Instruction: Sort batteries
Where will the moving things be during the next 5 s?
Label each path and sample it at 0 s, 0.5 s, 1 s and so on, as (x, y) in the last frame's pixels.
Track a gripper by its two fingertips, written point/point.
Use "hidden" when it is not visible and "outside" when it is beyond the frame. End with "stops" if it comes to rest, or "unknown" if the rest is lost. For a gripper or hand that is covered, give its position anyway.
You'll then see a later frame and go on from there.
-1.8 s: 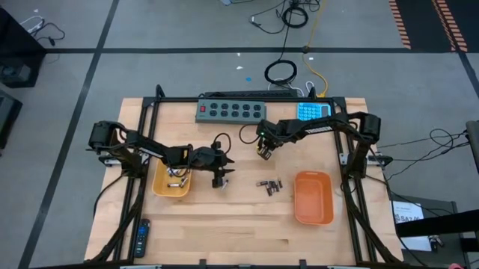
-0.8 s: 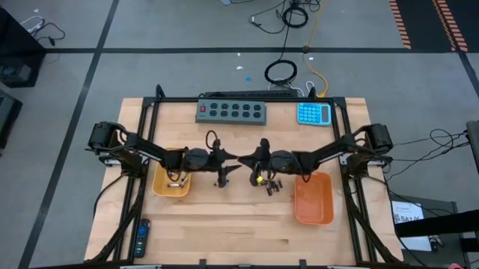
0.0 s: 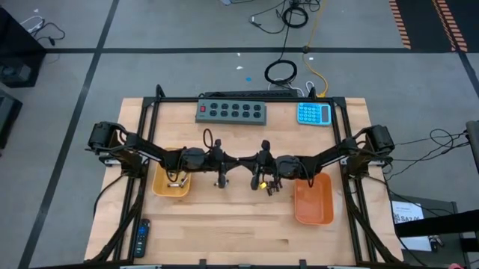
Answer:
silver battery: (238, 161) (238, 159) (225, 164) (204, 173) hidden hidden hidden hidden hidden (187, 170) (187, 170)
silver battery: (219, 184) (219, 184) (219, 184) (219, 184) (219, 184) (219, 184) (219, 184) hidden hidden hidden (183, 175)
robot's left gripper: (242, 160)/(242, 161) (242, 160)/(242, 162) (229, 165)/(229, 166) (190, 171)/(191, 172) (184, 167)/(187, 171) (201, 169)/(204, 176) (215, 174)/(218, 183) (215, 178)/(217, 187) (216, 183)/(217, 184) (190, 174)/(190, 175) (174, 174)/(179, 180)
robot's right gripper: (238, 161)/(238, 161) (236, 168)/(238, 161) (241, 168)/(244, 162) (246, 170)/(249, 163) (247, 170)/(250, 164) (246, 174)/(248, 167) stops

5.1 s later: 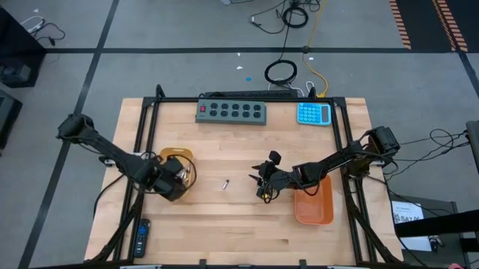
robot's left gripper: (177, 172)/(183, 178) (209, 173)/(213, 181) (224, 179)/(228, 188) (223, 181)/(224, 185) (218, 181)/(218, 182) (185, 173)/(186, 175) (178, 171)/(182, 175) (195, 164)/(198, 170) (208, 166)/(210, 173) stops
robot's right gripper: (249, 174)/(251, 168) (249, 174)/(251, 168) (249, 174)/(251, 168) (249, 175)/(252, 168) (249, 174)/(252, 168) (250, 177)/(253, 170) (250, 176)/(252, 170) (256, 182)/(257, 174) (260, 187)/(259, 178) (259, 183)/(259, 182) (271, 176)/(271, 175)

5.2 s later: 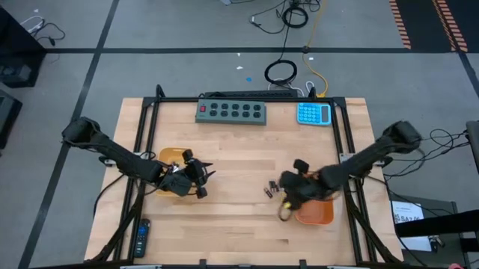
robot's left gripper: (213, 164)/(216, 171) (224, 166)/(226, 173) (223, 169)/(225, 176) (224, 172)/(226, 179) (223, 176)/(224, 184) (223, 176)/(224, 184) (222, 176)/(223, 183) (222, 176)/(223, 183) (221, 178)/(223, 185) (221, 184)/(222, 191) (221, 184)/(222, 191)
robot's right gripper: (280, 184)/(280, 183) (307, 197)/(308, 195) (308, 198)/(313, 192) (272, 188)/(275, 181) (264, 197)/(266, 187) (266, 195)/(268, 185) (265, 197)/(267, 189) (263, 195)/(264, 194) (293, 192)/(294, 191) (297, 202)/(299, 199) (301, 199)/(305, 194)

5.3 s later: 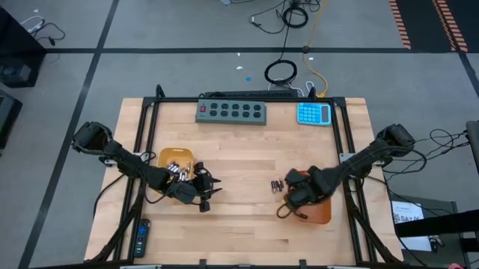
robot's right gripper: (293, 192)/(298, 187) (272, 189)/(277, 184) (270, 186)/(274, 181) (269, 186)/(273, 181) (268, 187)/(271, 183) (268, 187)/(268, 186) (267, 187)/(267, 187) (268, 226)/(269, 225) (268, 227)/(268, 226) (263, 227)/(264, 226) (266, 220)/(268, 213)

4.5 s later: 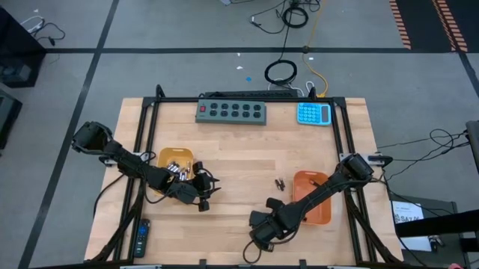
robot's right gripper: (263, 227)/(264, 226) (266, 220)/(268, 213) (262, 217)/(263, 212) (264, 212)/(264, 211) (285, 193)/(286, 192) (304, 195)/(304, 194) (306, 193)/(309, 190) (283, 186)/(286, 182) (273, 183)/(276, 178) stops

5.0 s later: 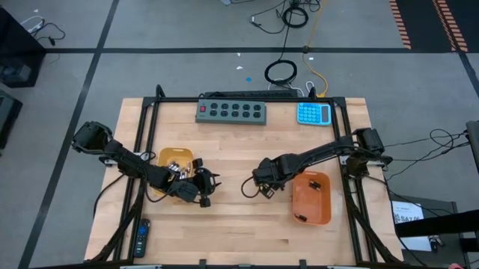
robot's left gripper: (220, 176)/(221, 183) (220, 176)/(221, 183) (220, 176)/(221, 183) (220, 176)/(221, 183) (220, 178)/(221, 186) (222, 180)/(223, 188) (223, 174)/(224, 181) (223, 163)/(225, 170) (221, 163)/(222, 170) stops
robot's right gripper: (273, 181)/(276, 178) (274, 183)/(277, 179) (272, 186)/(272, 185) (268, 188)/(268, 188) (285, 190)/(285, 190) (303, 194)/(303, 194) (310, 190)/(311, 189) (308, 189)/(310, 187) (286, 178)/(288, 175) (276, 177)/(278, 174) (279, 180)/(281, 178)

